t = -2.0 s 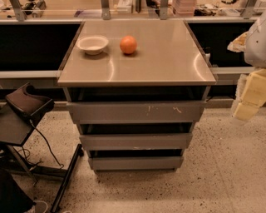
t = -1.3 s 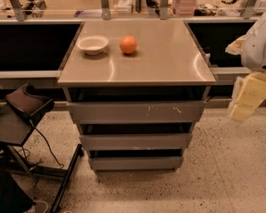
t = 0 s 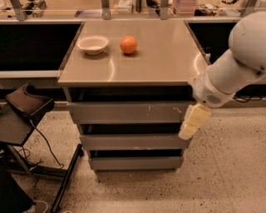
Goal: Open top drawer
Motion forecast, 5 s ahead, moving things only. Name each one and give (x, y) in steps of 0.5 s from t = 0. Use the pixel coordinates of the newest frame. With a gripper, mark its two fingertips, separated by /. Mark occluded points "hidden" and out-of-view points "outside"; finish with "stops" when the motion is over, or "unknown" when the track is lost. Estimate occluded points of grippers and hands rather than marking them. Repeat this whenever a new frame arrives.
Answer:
robot gripper with yellow fingers: (183, 139)/(182, 129) (166, 134)/(164, 126) (160, 133)/(158, 125) (153, 134)/(151, 126) (145, 134)/(144, 126) (144, 133)/(143, 126) (138, 130)/(137, 123) (139, 127)/(138, 121) (140, 120)/(140, 116) (141, 117)/(143, 113) (142, 116)/(144, 111)

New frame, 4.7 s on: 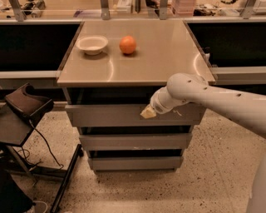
gray drawer: (135, 87) (135, 87) (136, 89) (136, 91) (135, 93) (135, 95) (135, 97) (136, 99) (136, 101) (136, 103) (136, 105)
robot gripper with yellow fingers: (142, 116)/(144, 111) (142, 116)/(144, 111) (142, 119)/(145, 114) (142, 121)/(145, 115) (142, 123)/(145, 116) (141, 126)/(146, 118) (141, 129)/(146, 120) (142, 130)/(146, 121) (142, 134)/(146, 124) (142, 136)/(146, 126) (143, 139)/(147, 128)

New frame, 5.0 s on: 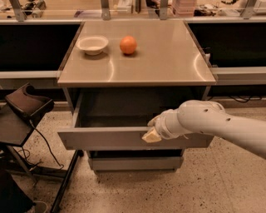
gray drawer: (136, 105) (136, 107) (136, 109) (136, 112) (136, 113) (136, 115) (136, 116) (136, 118) (136, 120) stops
robot gripper with yellow fingers: (143, 139)/(147, 128) (143, 142)/(147, 130) (143, 144)/(148, 133) (143, 147)/(148, 135) (144, 149)/(148, 136) (144, 151)/(149, 137) (144, 153)/(149, 139) (144, 156)/(149, 141) (144, 158)/(149, 143) (144, 159)/(149, 144) (144, 160)/(150, 145)

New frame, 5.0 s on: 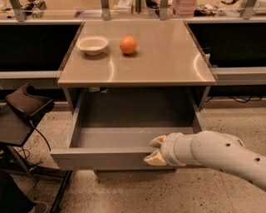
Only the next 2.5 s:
robot gripper with yellow fingers: (144, 160)/(150, 145) (144, 161)/(150, 146) (144, 161)/(150, 146) (145, 161)/(150, 146) (145, 161)/(152, 143) (145, 160)/(153, 139)

